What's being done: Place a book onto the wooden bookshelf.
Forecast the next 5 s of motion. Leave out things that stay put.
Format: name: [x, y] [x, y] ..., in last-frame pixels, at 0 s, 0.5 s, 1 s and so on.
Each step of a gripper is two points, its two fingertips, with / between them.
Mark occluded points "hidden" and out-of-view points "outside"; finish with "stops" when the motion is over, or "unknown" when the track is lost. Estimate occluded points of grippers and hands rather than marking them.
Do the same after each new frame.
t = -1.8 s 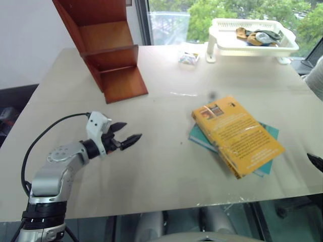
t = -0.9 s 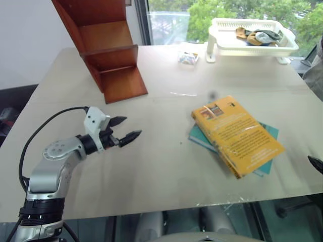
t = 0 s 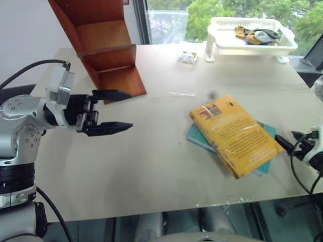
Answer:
yellow paperback book: [234, 135] [220, 133] [207, 133] [199, 134] [188, 135] [183, 135] [181, 135] [176, 136] stops
teal hardcover book: [233, 137] [219, 136] [207, 134] stops
left gripper: [132, 96]/[133, 125] [131, 101]/[130, 130] [127, 104]/[125, 132] [122, 105]/[121, 131] [121, 108]/[120, 133] [122, 114]/[121, 138] [123, 115]/[122, 139] [123, 115]/[122, 139] [124, 118]/[126, 140] [137, 133]/[140, 145] [148, 142]/[151, 141]
right gripper: [273, 135]/[291, 131] [262, 130]/[280, 125] [249, 131]/[265, 123] [229, 134]/[244, 123] [212, 128]/[226, 116] [205, 126]/[218, 114] [202, 126]/[214, 113] [198, 127]/[210, 115] [213, 129]/[226, 117] [242, 137]/[251, 115] [254, 148]/[259, 120]

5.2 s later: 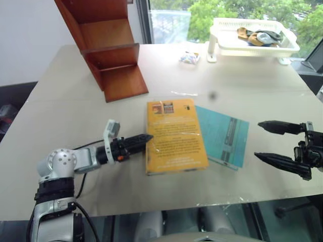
yellow paperback book: [176, 136] [177, 136] [174, 100] [170, 58] [175, 22] [168, 15] [169, 11] [164, 8] [155, 10] [136, 15] [128, 20]
left gripper: [150, 143]/[153, 136] [155, 140]/[158, 134] [153, 102]/[157, 101] [151, 57]/[157, 61] [156, 18]/[163, 26] [153, 10]/[160, 17] [157, 6]/[163, 14] [154, 2]/[159, 11] [143, 1]/[146, 12] [128, 5]/[131, 17] [121, 10]/[124, 21]

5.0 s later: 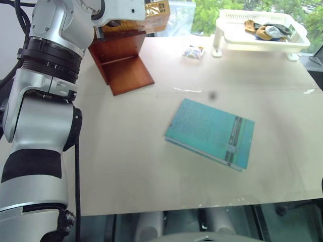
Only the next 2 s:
yellow paperback book: [128, 20] [127, 20] [126, 22] [127, 27] [127, 28]
left gripper: [121, 10]/[124, 21] [120, 11]/[123, 23] [119, 11]/[122, 28] [121, 9]/[126, 40] [128, 0]/[137, 21]

